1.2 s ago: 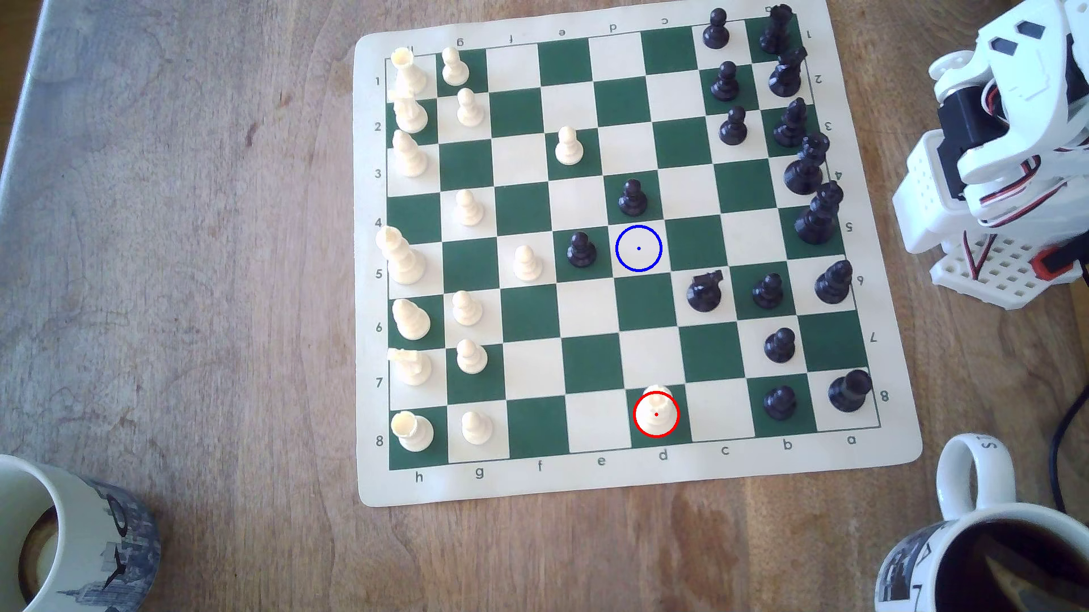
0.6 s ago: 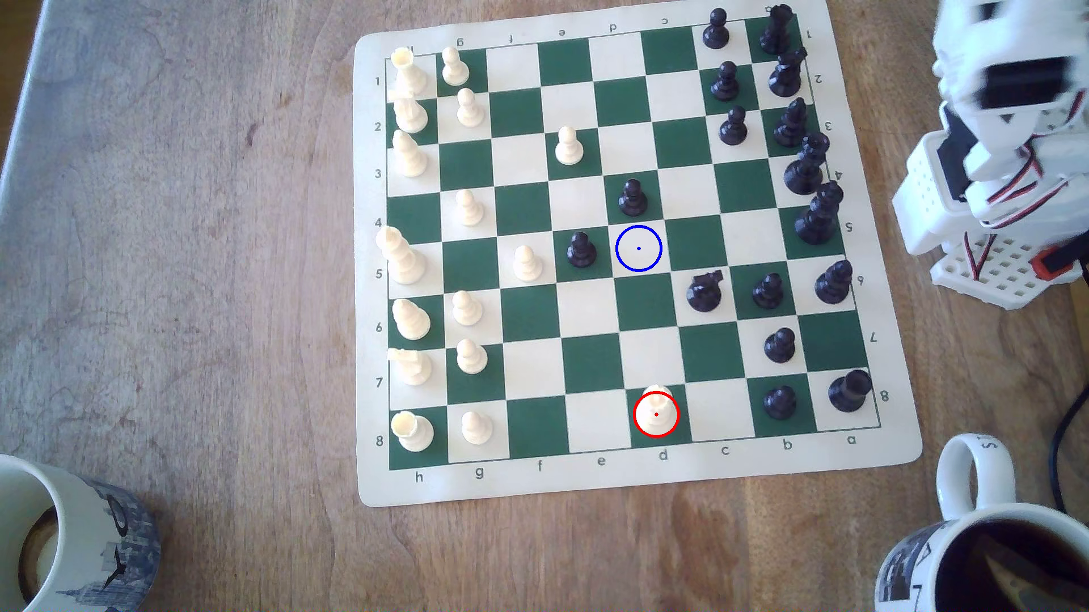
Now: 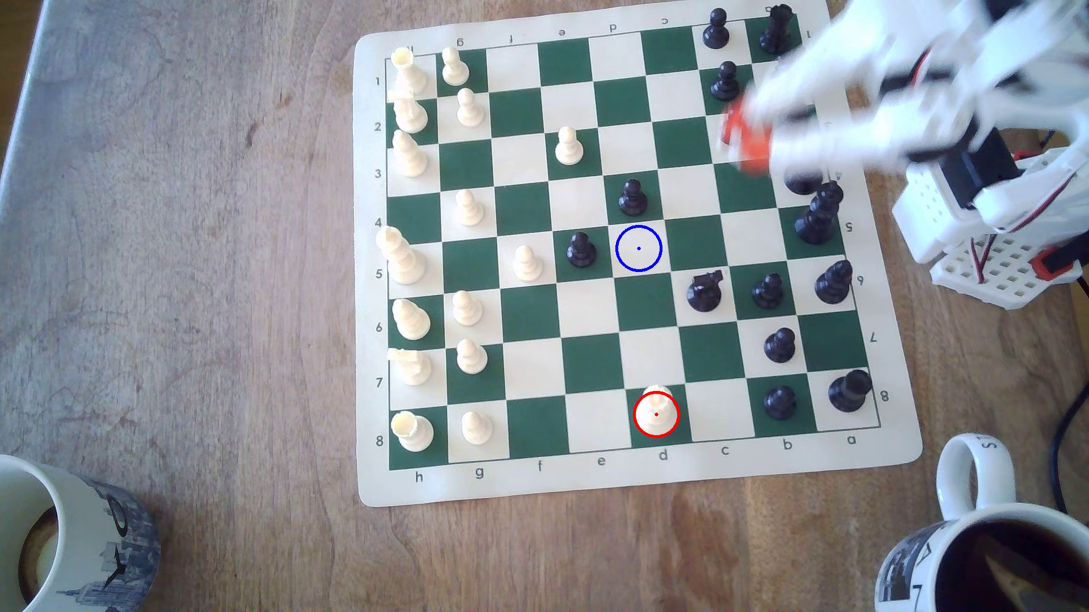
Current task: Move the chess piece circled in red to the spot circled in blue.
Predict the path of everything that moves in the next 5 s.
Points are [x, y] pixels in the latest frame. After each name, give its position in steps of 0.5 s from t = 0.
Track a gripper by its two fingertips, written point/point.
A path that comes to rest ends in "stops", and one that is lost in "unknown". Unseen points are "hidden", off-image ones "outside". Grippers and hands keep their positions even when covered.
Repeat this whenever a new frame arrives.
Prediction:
white chess queen: [655, 410] [655, 410] [655, 410] [655, 410] [655, 410] [655, 410] [655, 410] [653, 410] [639, 390] [630, 325] [629, 264]
gripper: [712, 178]/[712, 178] [743, 380]/[748, 375] [717, 367]/[742, 354] [695, 394]/[722, 380] [668, 403]/[695, 387] [656, 411]/[684, 395] [644, 424]/[669, 409] [642, 425]/[656, 417] [627, 408]/[641, 401] [622, 310]/[636, 306] [609, 257]/[623, 254]

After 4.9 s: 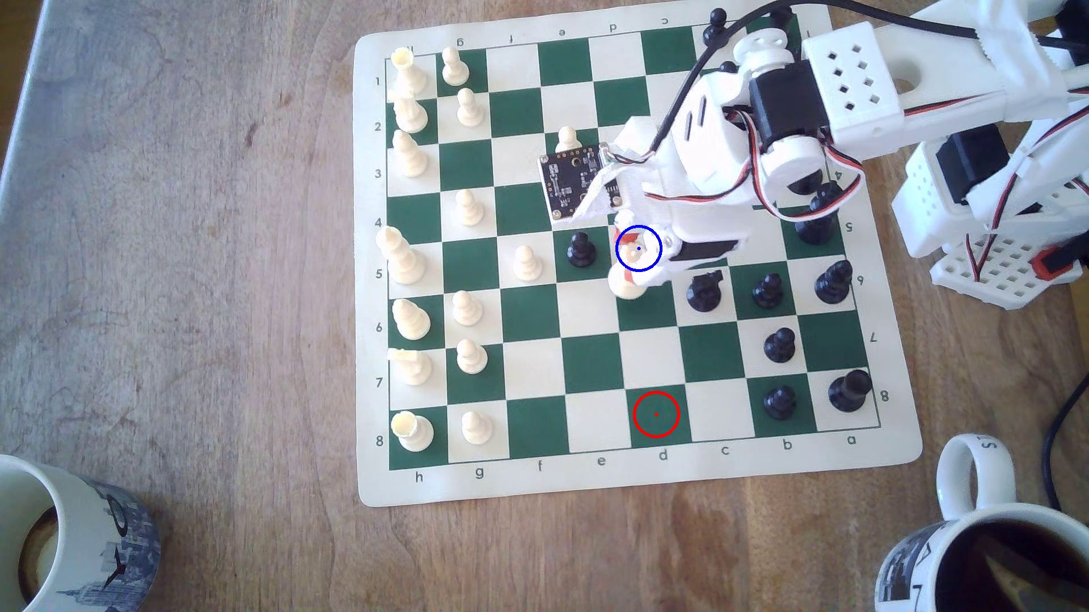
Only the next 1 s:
white chess queen: [628, 269] [633, 243] [636, 241]
gripper: [611, 270]/[625, 268] [605, 247]/[619, 245] [609, 237]/[623, 235]

